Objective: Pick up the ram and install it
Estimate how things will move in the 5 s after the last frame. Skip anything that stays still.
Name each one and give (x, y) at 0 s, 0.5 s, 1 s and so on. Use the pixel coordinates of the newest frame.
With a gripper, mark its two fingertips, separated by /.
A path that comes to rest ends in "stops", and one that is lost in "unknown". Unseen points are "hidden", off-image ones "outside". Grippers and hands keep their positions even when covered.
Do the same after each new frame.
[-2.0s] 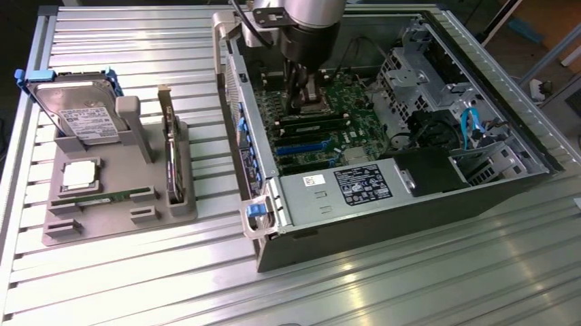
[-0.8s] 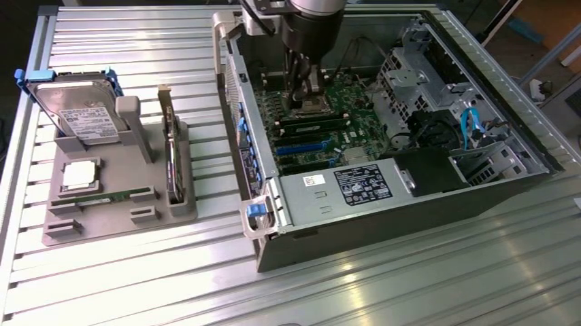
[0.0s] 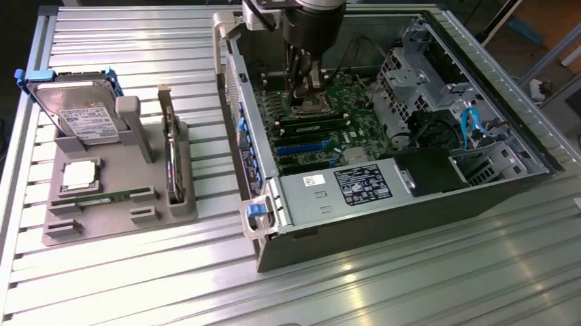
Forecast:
gripper: (296, 99)/(296, 99) (296, 99)/(296, 99) (301, 98)/(301, 98) (310, 97)/(310, 97) (319, 96)/(319, 96) (325, 96)/(325, 96) (330, 95)/(330, 95) (333, 95)/(333, 95) (334, 92)/(334, 93) (335, 89)/(335, 89) (337, 85)/(337, 85)

